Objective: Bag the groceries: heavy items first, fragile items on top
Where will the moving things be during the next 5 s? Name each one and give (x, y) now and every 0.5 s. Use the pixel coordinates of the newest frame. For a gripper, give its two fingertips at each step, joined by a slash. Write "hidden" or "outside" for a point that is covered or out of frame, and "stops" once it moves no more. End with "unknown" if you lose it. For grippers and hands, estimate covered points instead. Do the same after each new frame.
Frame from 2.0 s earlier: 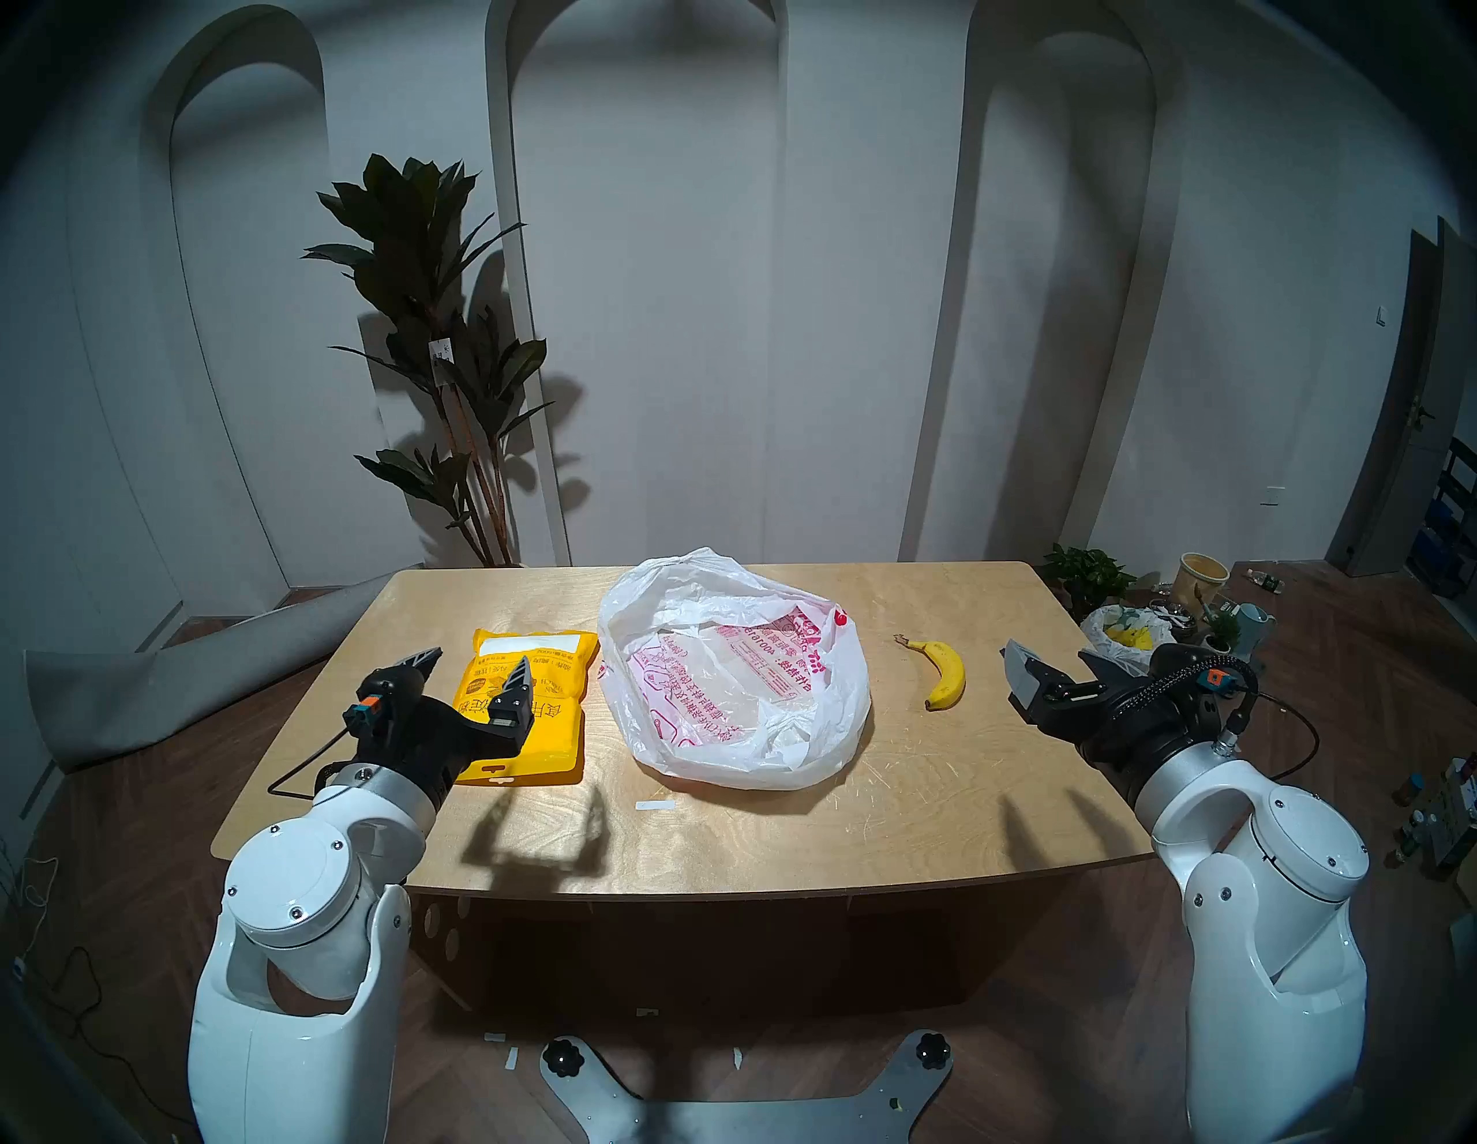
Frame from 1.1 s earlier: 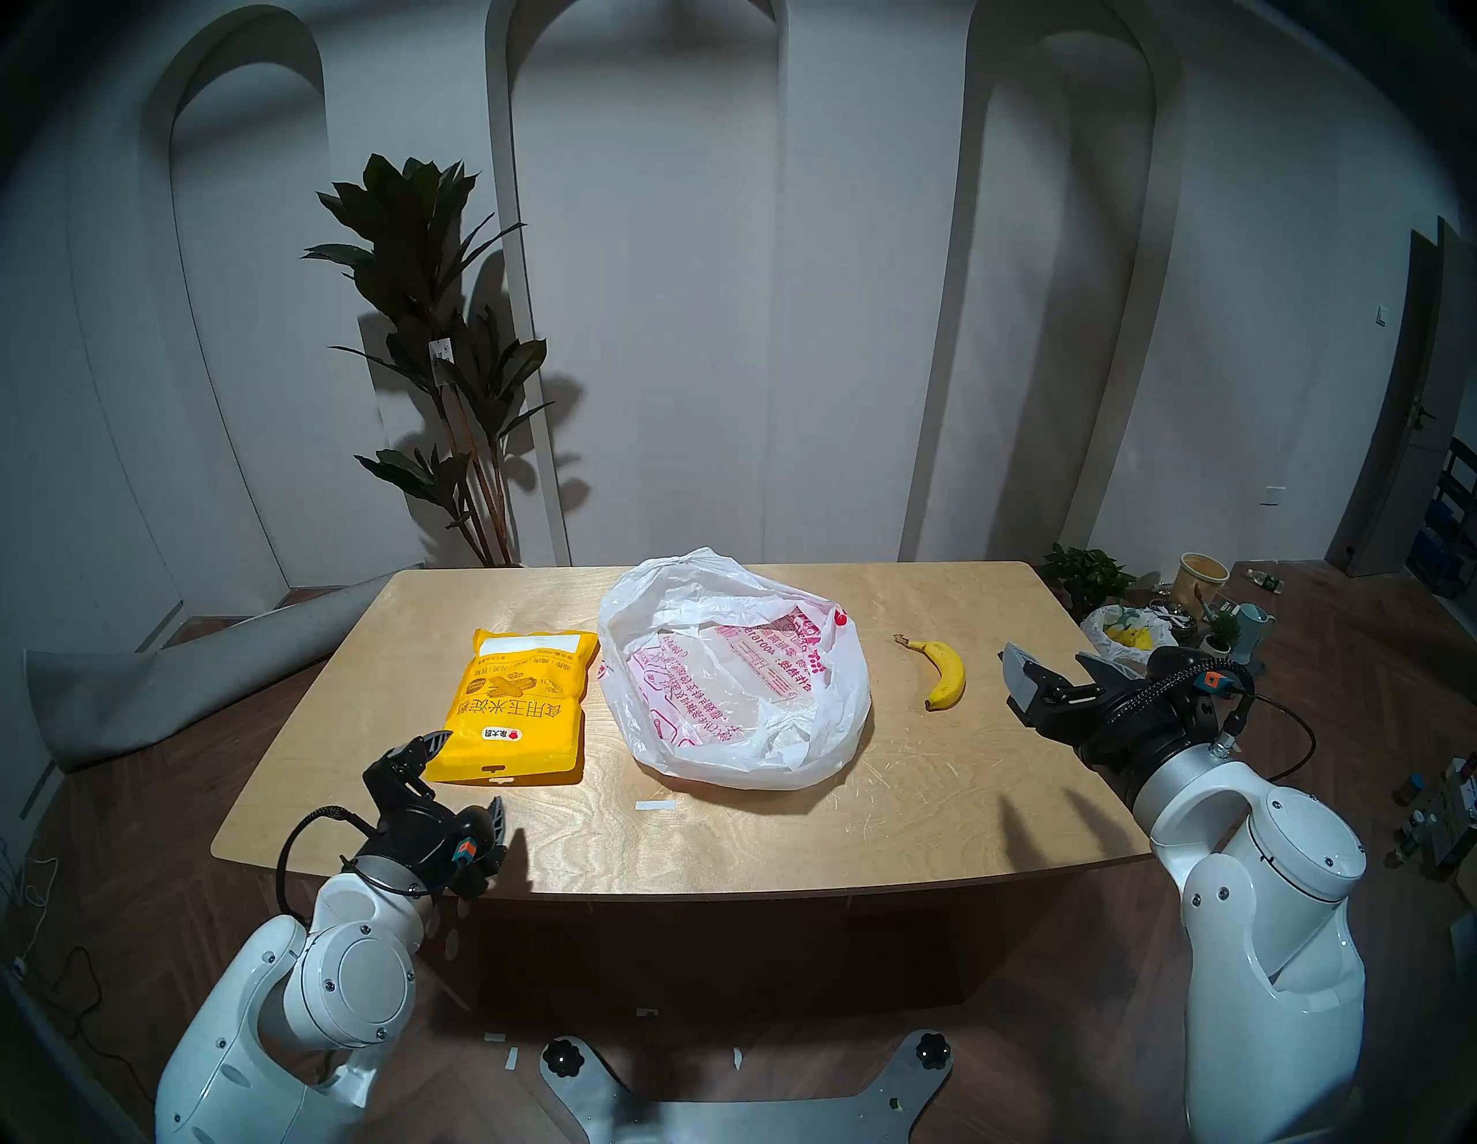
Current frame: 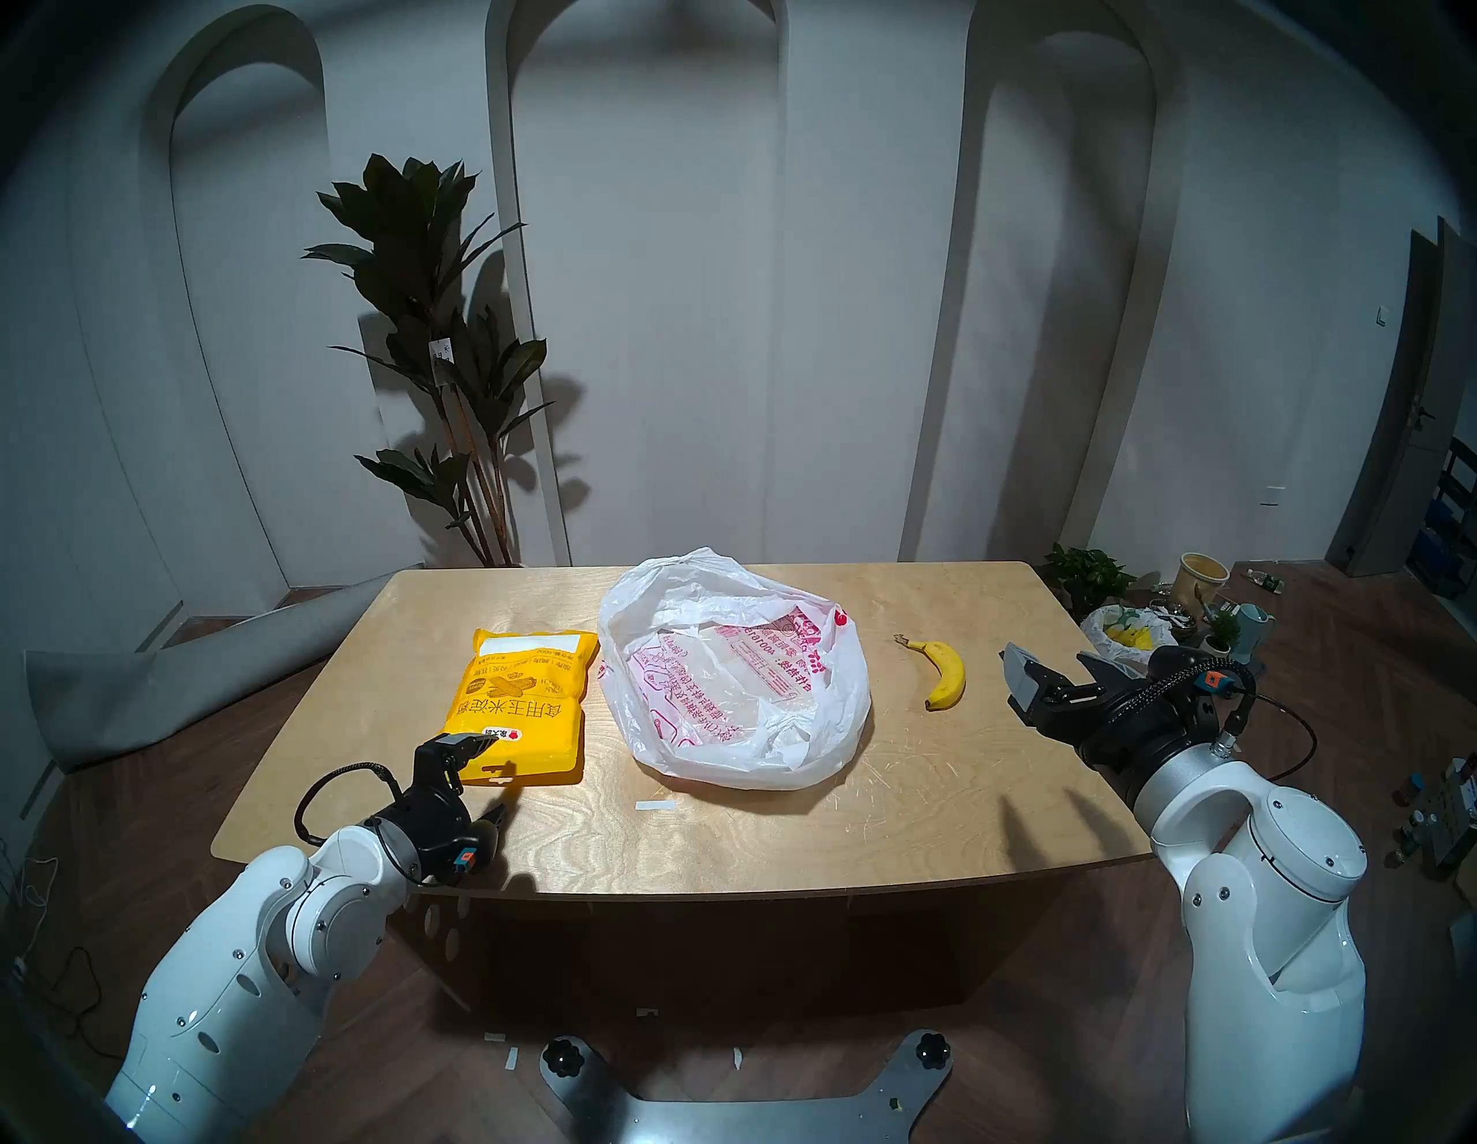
yellow food packet: (522, 703) (521, 702) (513, 692) (493, 670) (508, 640) (593, 594) (678, 547) (739, 550) (744, 601) (740, 627) (736, 626)
robot's left gripper: (493, 745)/(500, 810) (525, 720)/(536, 781) (539, 696)/(543, 748) (538, 708)/(538, 709) (472, 580)/(472, 581) (500, 478)/(500, 479) (615, 443)/(615, 446) (714, 472)/(715, 474) (729, 551)/(730, 553) (741, 594)/(741, 596) (719, 590)/(719, 592)

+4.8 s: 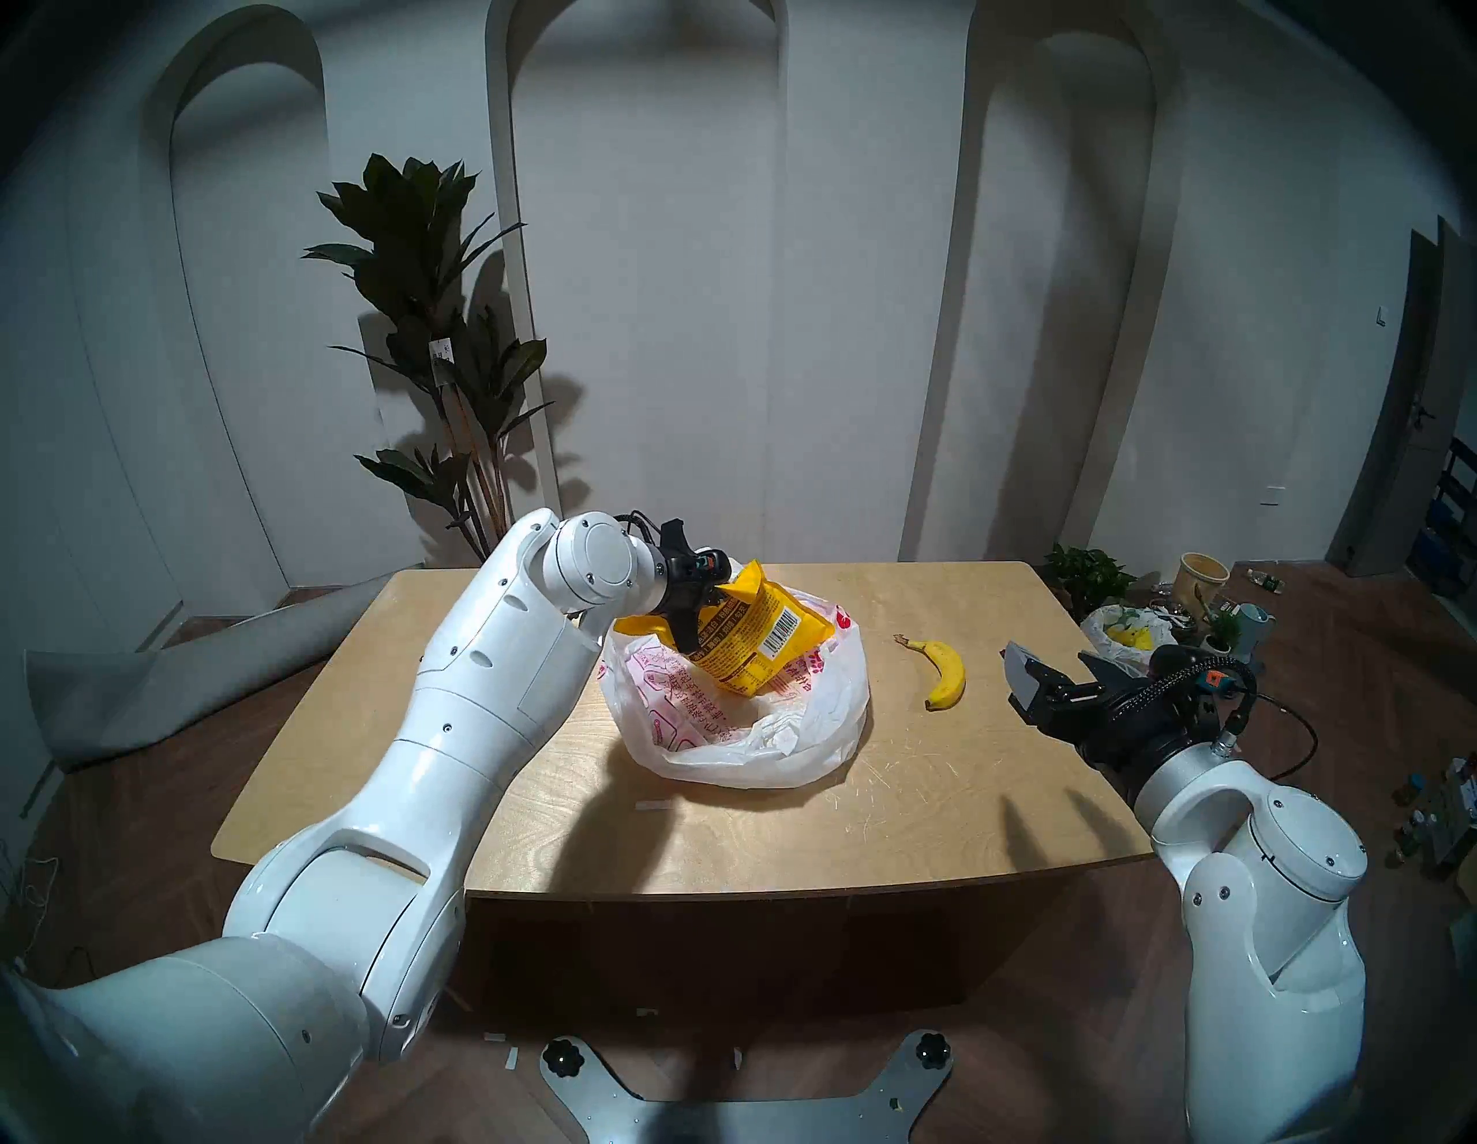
yellow food packet: (738, 627) (732, 623) (716, 627) (704, 629) stops
robot's left gripper: (724, 591)/(725, 593) (717, 594)/(717, 596) (711, 575)/(721, 627) (686, 510)/(702, 564) (609, 421)/(641, 473) (477, 479)/(523, 516) (439, 535)/(493, 563) (423, 543)/(483, 567) (404, 545)/(471, 567) (414, 554)/(483, 576) (427, 547)/(495, 572)
robot's right gripper: (1070, 648)/(1002, 641) (1070, 649)/(1002, 641) (1070, 648)/(1002, 641) (1070, 649)/(1002, 641) (1070, 649)/(1002, 642) (1070, 651)/(1001, 643) (1069, 651)/(1001, 643) (1067, 650)/(999, 642) (1098, 587)/(1028, 577) (1066, 605)/(1000, 603) (1022, 662)/(961, 666)

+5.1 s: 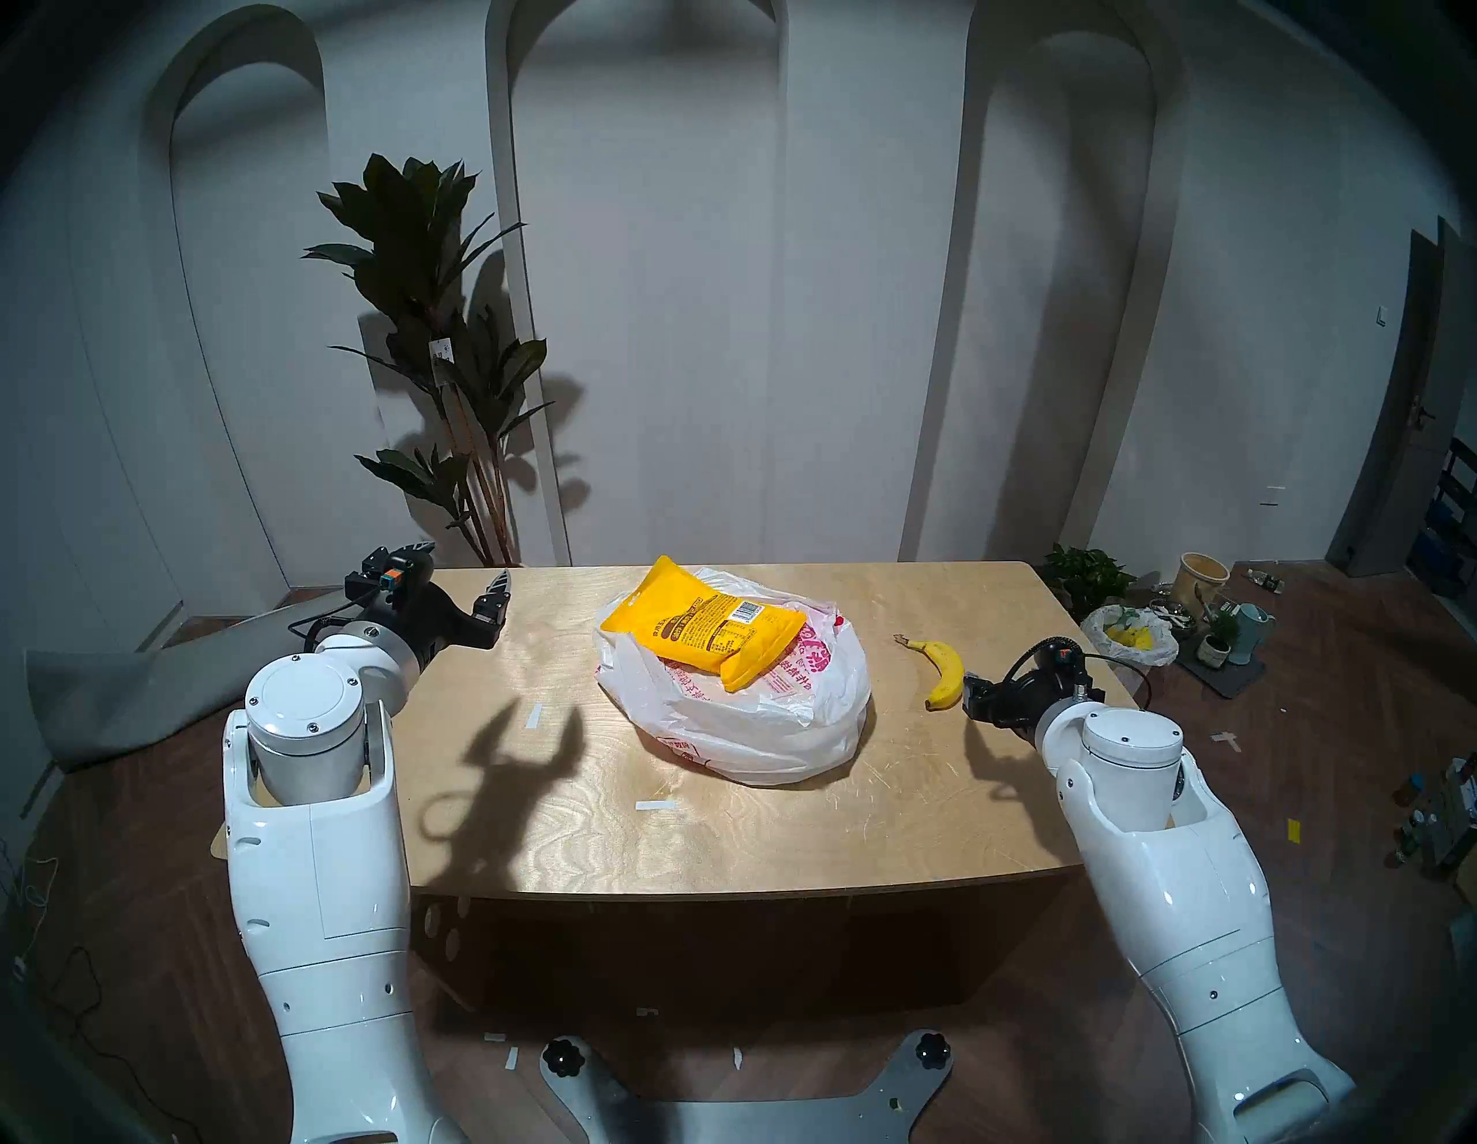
yellow banana: (944, 669) (941, 665) (937, 661) (934, 656) (930, 652) (927, 648) (921, 647) (916, 646) stops
robot's right gripper: (1021, 668)/(961, 672) (1034, 664)/(975, 666) (1013, 672)/(957, 675) (998, 658)/(943, 663) (969, 657)/(945, 661) (952, 648)/(950, 648) (953, 560)/(899, 561) (896, 611)/(843, 614) (936, 646)/(881, 649) (943, 630)/(888, 635) (933, 629)/(879, 630)

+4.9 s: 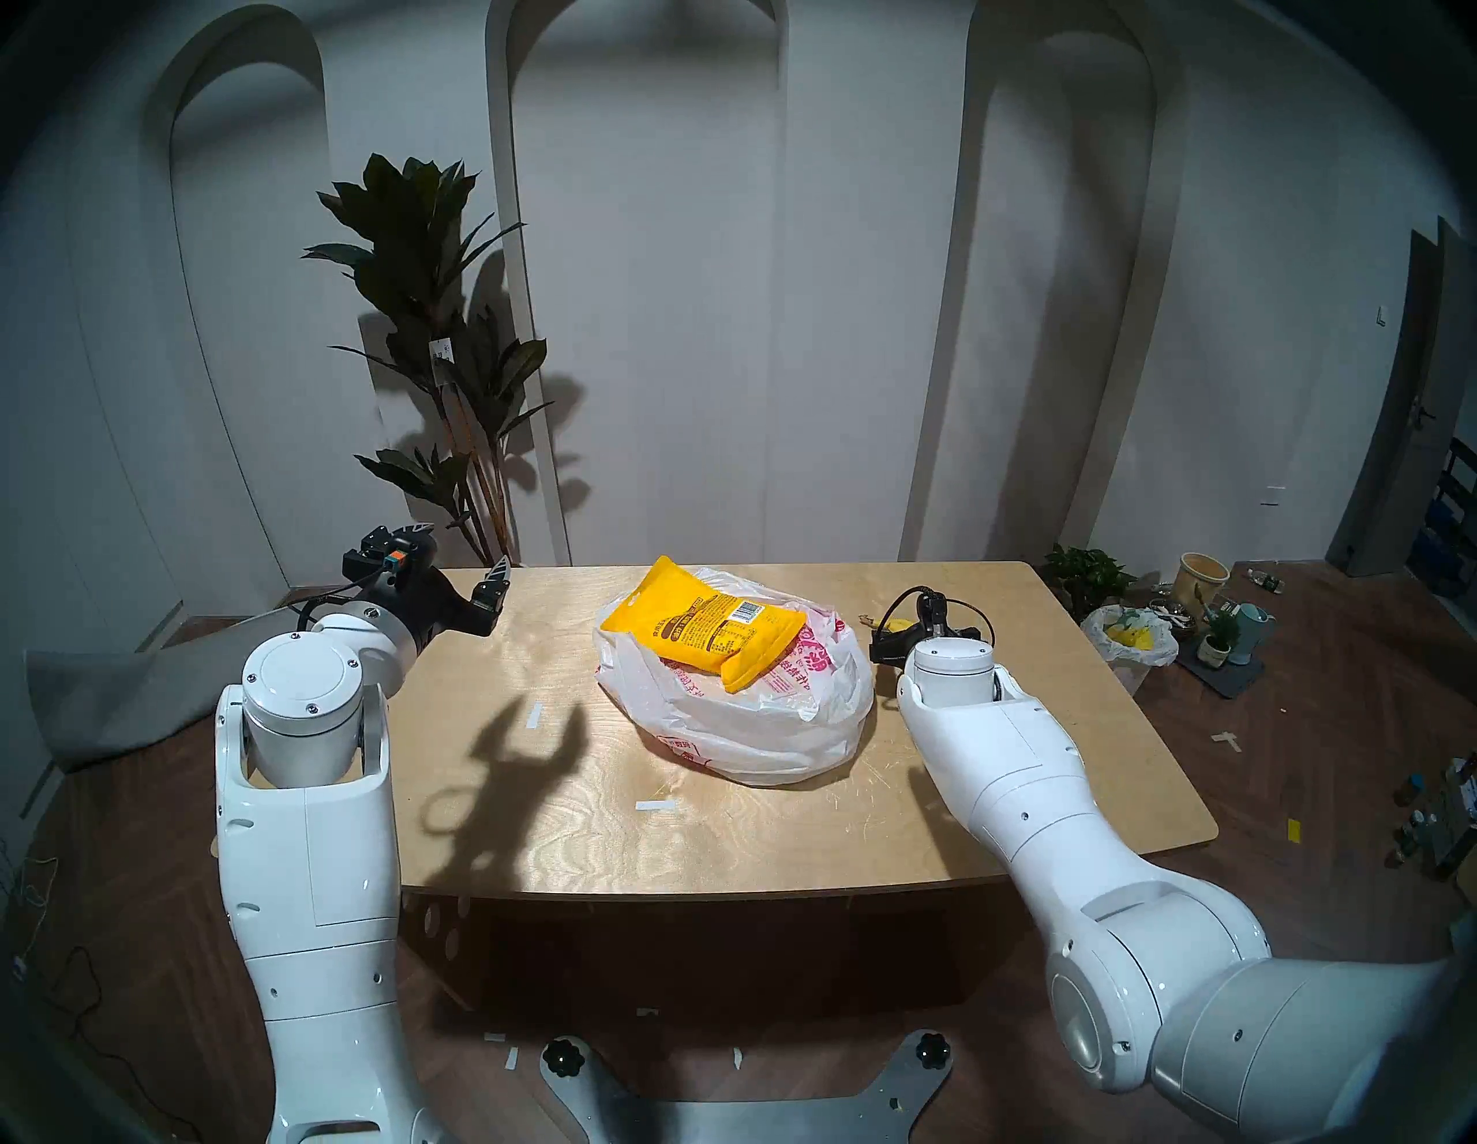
yellow banana: (907, 643) (907, 643) (905, 639) (908, 614) (884, 528) (819, 513) (758, 587) (737, 621) stops
robot's left gripper: (427, 529)/(495, 559) (422, 529)/(490, 559) (422, 531)/(489, 560) (415, 529)/(482, 558) (419, 532)/(486, 560) (420, 547)/(485, 575) (421, 554)/(485, 582) (422, 561)/(486, 589) stops
robot's right gripper: (934, 630)/(880, 631) (932, 649)/(879, 650) (929, 643)/(876, 644) (912, 637)/(896, 636) (894, 519)/(880, 518) (818, 497)/(805, 499) (753, 592)/(740, 596) (735, 613)/(723, 617) (736, 616)/(724, 621) (758, 602)/(712, 624) (760, 541)/(712, 565)

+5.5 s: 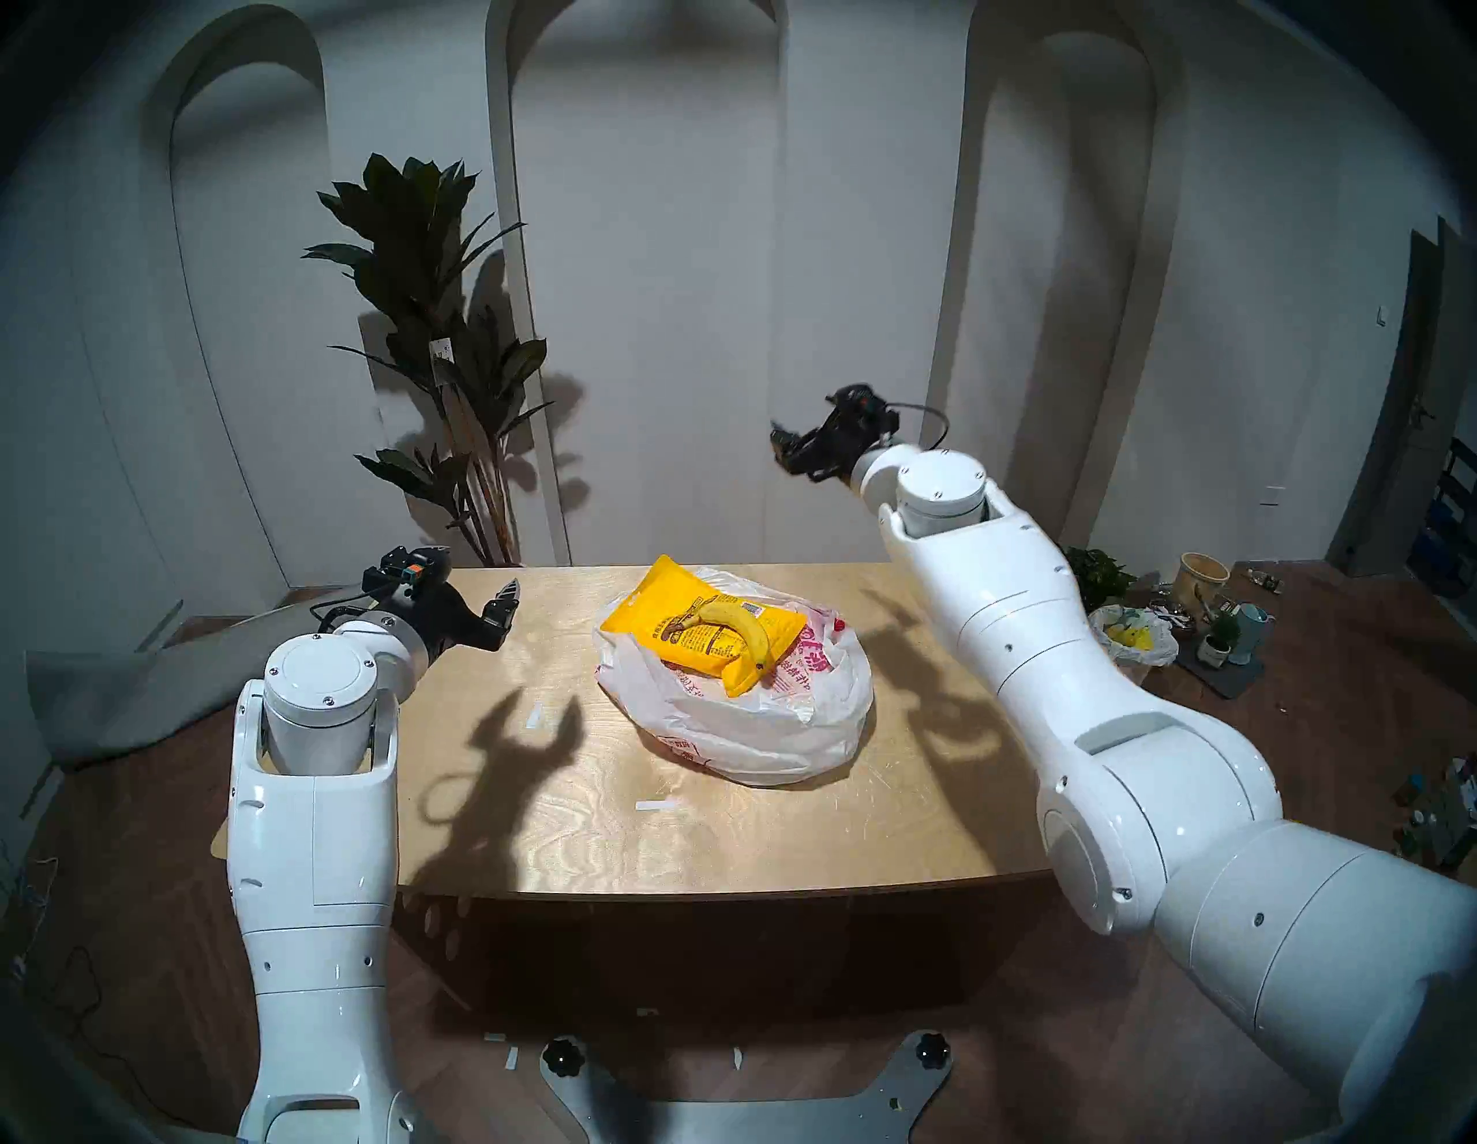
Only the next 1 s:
robot's left gripper: (444, 552)/(506, 581) (428, 531)/(492, 560) (421, 525)/(486, 553)
robot's right gripper: (821, 387)/(767, 409) (1000, 291)/(937, 296) (1032, 389)/(973, 388)

